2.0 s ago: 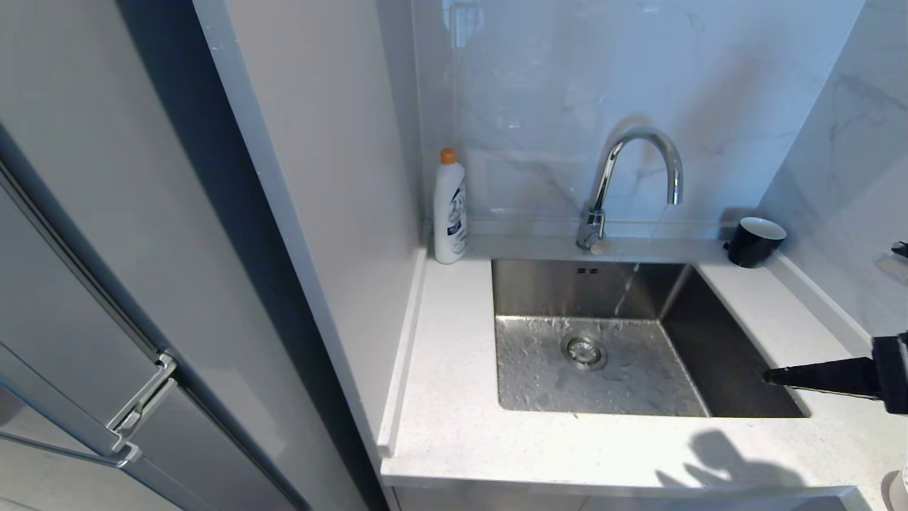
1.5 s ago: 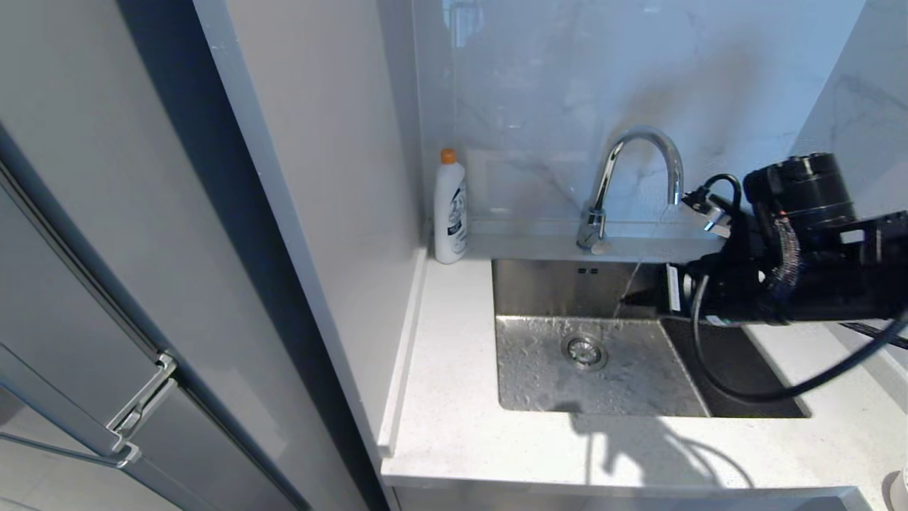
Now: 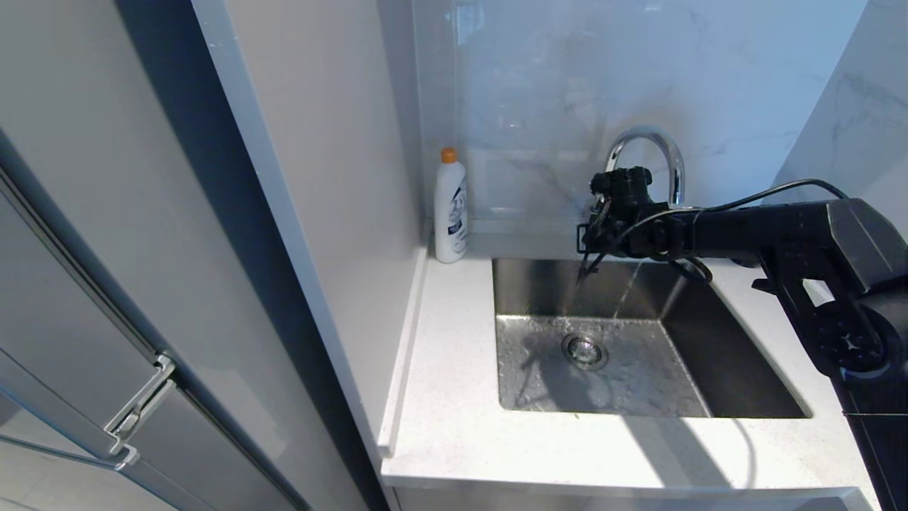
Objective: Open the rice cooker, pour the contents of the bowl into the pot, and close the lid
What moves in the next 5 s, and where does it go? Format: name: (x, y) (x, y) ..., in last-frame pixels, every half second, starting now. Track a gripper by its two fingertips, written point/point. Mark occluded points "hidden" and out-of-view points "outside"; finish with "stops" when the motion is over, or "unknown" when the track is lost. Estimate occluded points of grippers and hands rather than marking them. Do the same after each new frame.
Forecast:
chrome faucet handle: hidden (593, 243) (593, 243) hidden hidden hidden hidden (606, 219) stops
robot's right gripper: (600, 237)/(601, 237) (614, 230)/(616, 230) (609, 223)/(610, 223) (605, 223)/(606, 223) (606, 223)/(607, 223) (606, 223)/(607, 223) (612, 208)/(613, 209) (627, 189)/(628, 189) (629, 180)/(630, 180) (631, 183)/(632, 184) (637, 187)/(638, 187)

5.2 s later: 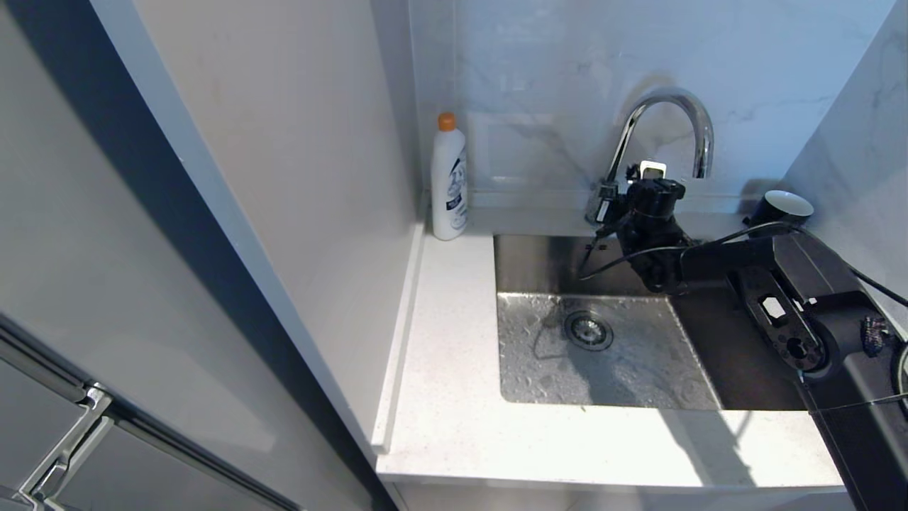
chrome faucet handle: (606, 219) hidden hidden (609, 219) (609, 219) (609, 219) (609, 219) (609, 219) (609, 219) (601, 232) (595, 244)
robot's right gripper: (620, 193)/(621, 193) (615, 188)/(616, 188) (629, 173)/(630, 173) (634, 176)/(635, 176) (642, 207)/(643, 207) (782, 262)/(783, 262) outside outside outside outside outside

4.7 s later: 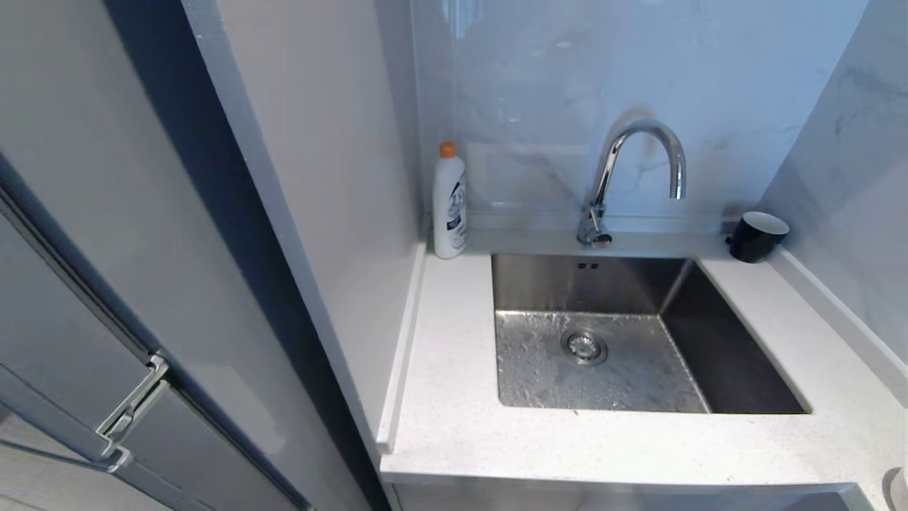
pale pink bowl of chopped greens: (907, 493) (904, 489) (902, 487) (827, 454) (687, 409) (533, 373) (415, 376) (299, 405) (181, 449) (102, 483) (119, 486)
chrome faucet handle: (599, 237) (593, 248) (591, 253) (530, 251) (405, 259) (260, 277) (102, 326) hidden hidden hidden hidden

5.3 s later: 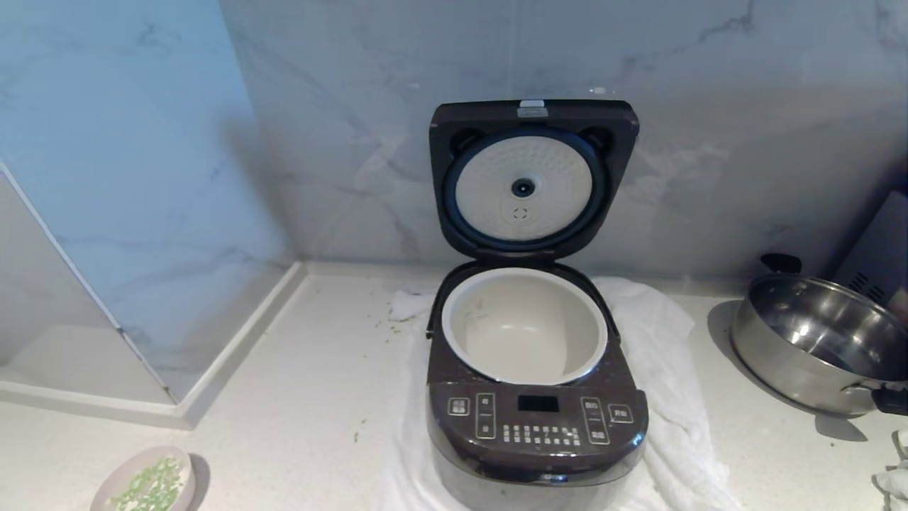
pale pink bowl of chopped greens: (146, 490) (165, 493) (183, 495) (196, 474) (216, 436) (252, 409) (365, 381) (467, 367) (490, 367) stops
chrome faucet handle: hidden hidden hidden hidden hidden hidden (62, 369) (126, 345) (159, 332) stops
robot's right gripper: outside outside outside outside outside outside outside outside outside outside (703, 314)/(704, 314)

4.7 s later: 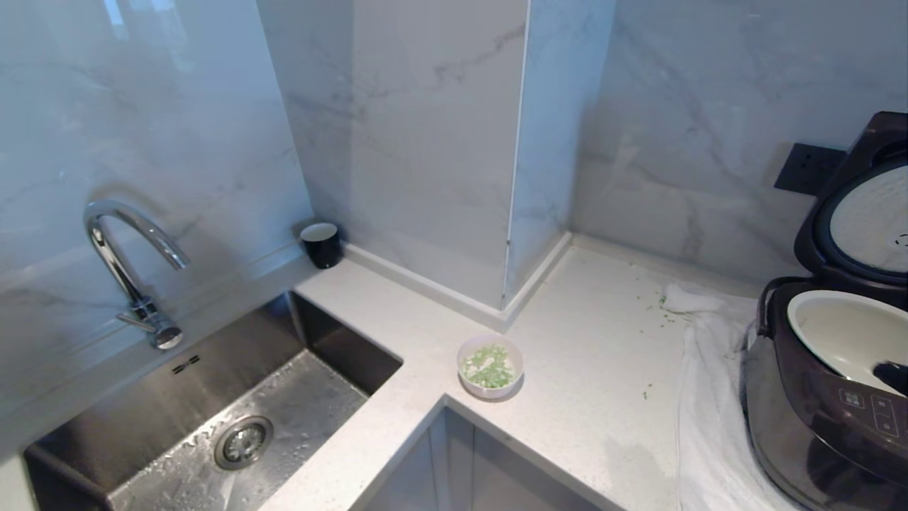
pale pink bowl of chopped greens: (490, 368) (490, 368) (490, 368) (490, 368) (490, 368) (490, 368) (490, 368) (491, 371) (498, 377) (514, 388) (527, 394)
robot's right gripper: (874, 365)/(875, 365) (600, 313)/(601, 313) (547, 357)/(548, 357) (548, 365)/(549, 365) (521, 355)/(553, 357) (501, 358)/(546, 361) (501, 367)/(540, 367) (519, 367)/(520, 367) (527, 371)/(528, 371) (548, 385)/(549, 385) (557, 389)/(562, 390)

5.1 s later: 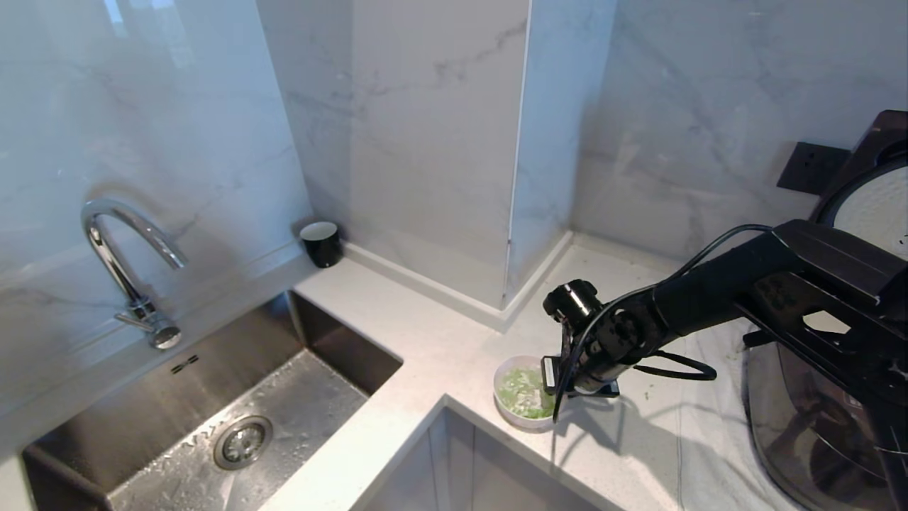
pale pink bowl of chopped greens: (529, 393) (529, 393) (531, 393) (531, 393) (532, 393) (532, 383) (545, 358) (583, 344) (658, 338) (732, 338) (769, 358)
robot's right gripper: (551, 391)/(567, 391) (539, 396)/(580, 395) (558, 396)/(559, 396) (560, 396)/(561, 396) (559, 391)/(560, 391) (557, 386)/(558, 386) (572, 361)/(573, 361) (608, 348)/(610, 348) (693, 344)/(695, 344) (763, 342)/(765, 343) (802, 365)/(804, 366)

